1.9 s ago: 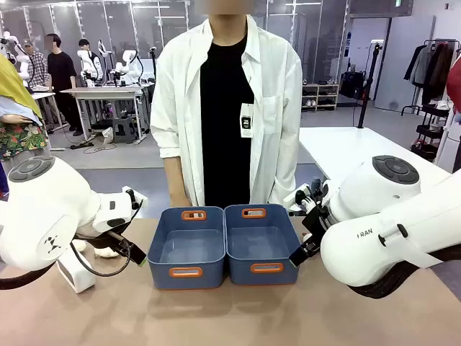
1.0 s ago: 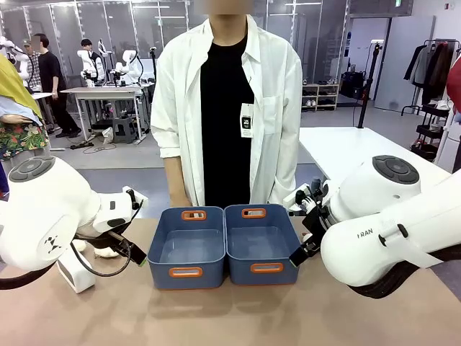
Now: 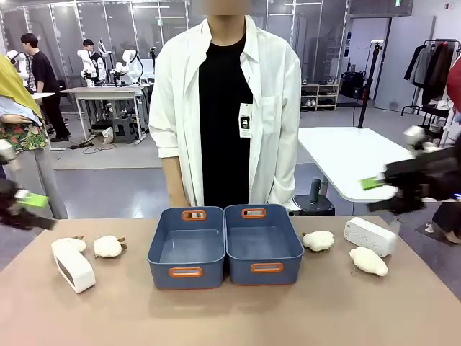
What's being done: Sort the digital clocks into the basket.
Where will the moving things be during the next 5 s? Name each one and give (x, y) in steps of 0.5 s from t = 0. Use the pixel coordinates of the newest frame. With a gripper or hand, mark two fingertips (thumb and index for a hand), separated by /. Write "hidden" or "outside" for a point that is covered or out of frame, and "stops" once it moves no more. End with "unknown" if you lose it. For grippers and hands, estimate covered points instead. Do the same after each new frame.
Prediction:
white plush keychain: (318, 240) (318, 240) (318, 240) (318, 240) (316, 240) (308, 225) (278, 196) (269, 214) (260, 232) (254, 243) (254, 243)
hand on the left: (190, 215)/(184, 226) (189, 215)/(183, 226) (188, 215)/(181, 226) (187, 214)/(180, 225) (186, 214)/(180, 225) (187, 214)/(180, 225) (188, 216)/(181, 226) (182, 219)/(174, 230) (176, 223)/(168, 233) (175, 223)/(167, 233) (184, 219)/(177, 229)
hand on the right: outside outside (266, 208)/(272, 221) (302, 211)/(315, 220) (309, 224)/(322, 232) (300, 219)/(314, 227) (270, 184)/(284, 195) (268, 191)/(279, 198) (266, 198)/(275, 201) (265, 202)/(272, 203) outside
robot's left gripper: (18, 217)/(32, 236) outside outside outside outside outside outside outside (57, 227)/(20, 248) (68, 256)/(31, 274) (83, 265)/(47, 283)
robot's right gripper: (373, 213)/(369, 188) outside/(459, 203) outside stops

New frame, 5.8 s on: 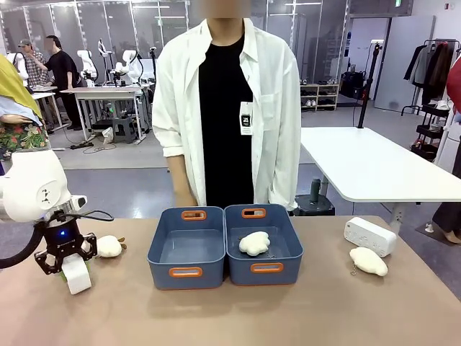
white digital clock: (74, 271) (61, 265) (46, 259) (37, 256) (40, 258) (51, 263) (52, 262) (52, 262) (52, 262) (59, 253) (103, 211)
white plush keychain: (109, 247) (109, 247) (109, 247) (109, 247) (109, 247) (114, 247) (153, 219) (221, 189) (258, 230) (253, 227) (258, 228)
hand on the left: (197, 213)/(192, 223) (193, 211)/(187, 221) (178, 210)/(174, 220) (161, 208)/(158, 217) (128, 231)/(107, 241) (130, 239)/(109, 255) (162, 211)/(150, 231) (227, 177)/(224, 198) (264, 217)/(268, 233) (251, 209)/(240, 219) (190, 210)/(184, 221)
hand on the right: outside outside outside outside outside outside outside outside (277, 209)/(285, 218) (274, 208)/(281, 217) (256, 209)/(263, 218)
robot's left gripper: (76, 279)/(55, 288) (69, 276)/(48, 284) (56, 267)/(33, 274) (56, 267)/(33, 274) (48, 267)/(25, 272) (56, 271)/(33, 278) (56, 270)/(33, 277) (56, 270)/(33, 277) (56, 270)/(33, 277) (67, 261)/(46, 268) (114, 212)/(95, 215)

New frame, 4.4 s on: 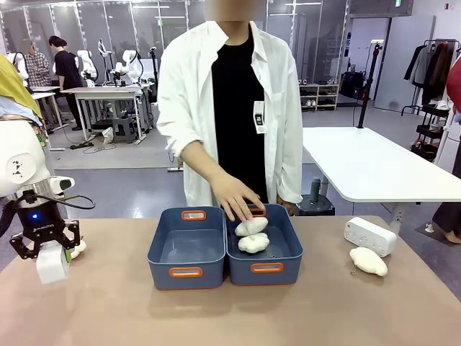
white digital clock: (52, 262) (88, 216) (164, 193) (198, 215) (194, 241) (192, 246) stops
white plush keychain: (368, 261) (368, 261) (368, 261) (368, 261) (368, 261) (368, 261) (368, 261) (368, 261) (368, 261) (368, 261) (358, 257)
hand on the left: (264, 209)/(251, 219) (200, 207)/(194, 218) (151, 224)/(143, 234) (183, 215)/(176, 226) outside outside outside outside outside (189, 210)/(184, 222) (193, 212)/(188, 222)
hand on the right: (278, 208)/(286, 217) (256, 209)/(263, 218) outside (259, 208)/(267, 218) outside outside outside outside outside (340, 240)/(362, 250) (334, 242)/(359, 255)
robot's left gripper: (57, 270)/(34, 276) (100, 221)/(81, 225) (181, 202)/(163, 204) (202, 224)/(185, 226) (198, 249)/(181, 251) (198, 249)/(174, 251) (198, 236)/(167, 239) (199, 240)/(168, 242) (200, 238)/(169, 241) (176, 219)/(146, 225) (116, 183)/(102, 208)

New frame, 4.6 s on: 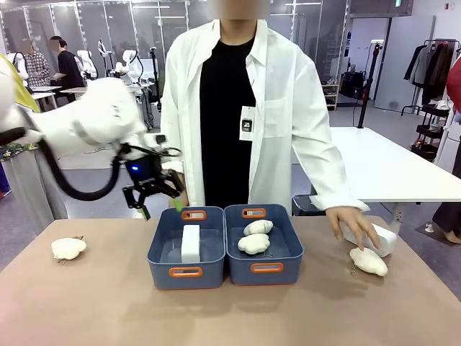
white plush keychain: (368, 261) (355, 256) (334, 245) (311, 225) (300, 217) (285, 232) (269, 247) stops
hand on the left: (189, 210)/(184, 222) (194, 212)/(189, 222) (198, 213)/(192, 223) (199, 214)/(193, 224) (195, 214)/(190, 224) (190, 213)/(184, 223) (185, 212)/(179, 223) (182, 218)/(176, 228) (178, 223)/(171, 234) (172, 231)/(164, 242) (170, 226)/(162, 237)
hand on the right: (340, 240)/(362, 250) (333, 243)/(358, 256) (317, 238)/(342, 253) (299, 219)/(319, 234) (293, 211)/(307, 226) (275, 222)/(289, 240) (258, 234)/(271, 254) (261, 215)/(271, 224) (264, 190)/(268, 192) (262, 193)/(266, 199) (260, 195)/(263, 201)
robot's left gripper: (168, 214)/(139, 223) (95, 180)/(88, 208) outside/(11, 237) outside stops
robot's right gripper: outside outside outside outside outside outside outside outside/(448, 219) (415, 221)/(398, 233) (415, 221)/(398, 232) (400, 221)/(384, 232)

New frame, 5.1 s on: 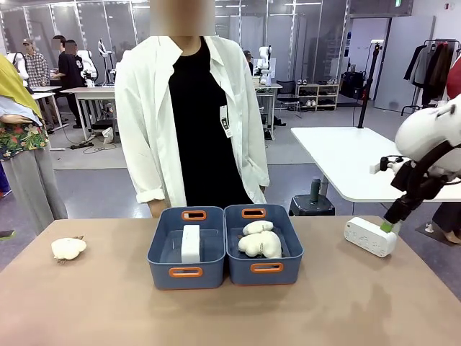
white digital clock: (370, 236) (370, 236) (370, 236) (370, 236) (372, 232) (379, 208) (364, 197) (420, 195) (460, 206) (442, 201) (391, 190)
white plush keychain: (68, 248) (68, 248) (70, 248) (80, 243) (106, 232) (122, 218) (193, 187) (244, 218) (258, 246) (256, 254) (254, 261)
hand on the left: (169, 225)/(162, 236) (127, 228)/(108, 235) (93, 234)/(66, 238) (93, 249)/(66, 254) (120, 233)/(95, 241) (132, 218)/(114, 229) (200, 178)/(187, 198) (256, 210)/(243, 226) (272, 231)/(257, 242) (216, 222)/(205, 232) (157, 220)/(149, 230)
hand on the right: (259, 195)/(263, 201) (263, 201)/(268, 208) (266, 206)/(273, 214) (269, 206)/(275, 214) outside outside outside (282, 211)/(290, 218) (281, 209)/(289, 216) (270, 205)/(278, 213) (264, 204)/(272, 212)
robot's right gripper: (397, 220)/(381, 231) (389, 222)/(373, 233) (377, 233)/(361, 242) (374, 242)/(365, 248) (375, 236)/(367, 241) (378, 208)/(375, 212) (343, 205)/(343, 208) outside outside (438, 210)/(441, 214) (380, 199)/(382, 203)

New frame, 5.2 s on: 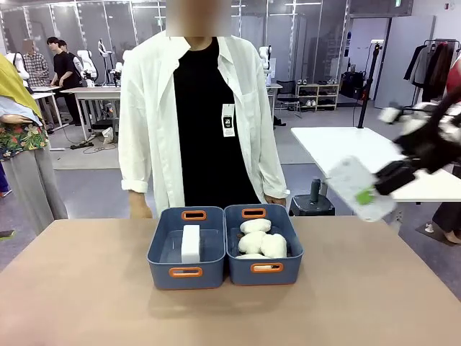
white digital clock: (361, 189) (247, 189) (221, 202) (217, 219) (212, 235) (205, 245) stops
hand on the left: (152, 220)/(143, 231) (177, 217)/(170, 228) (185, 216)/(178, 227) (188, 215)/(182, 226) (192, 215)/(185, 226) (188, 216)/(182, 227) stops
robot's right gripper: (331, 201)/(333, 205) (222, 201)/(216, 203) (205, 214)/(194, 214) (206, 239)/(192, 239) (207, 242)/(191, 241) (210, 242)/(185, 241) (212, 239)/(183, 239) (212, 239)/(183, 238) (212, 239)/(183, 238) (229, 225)/(198, 220) (263, 201)/(242, 177)

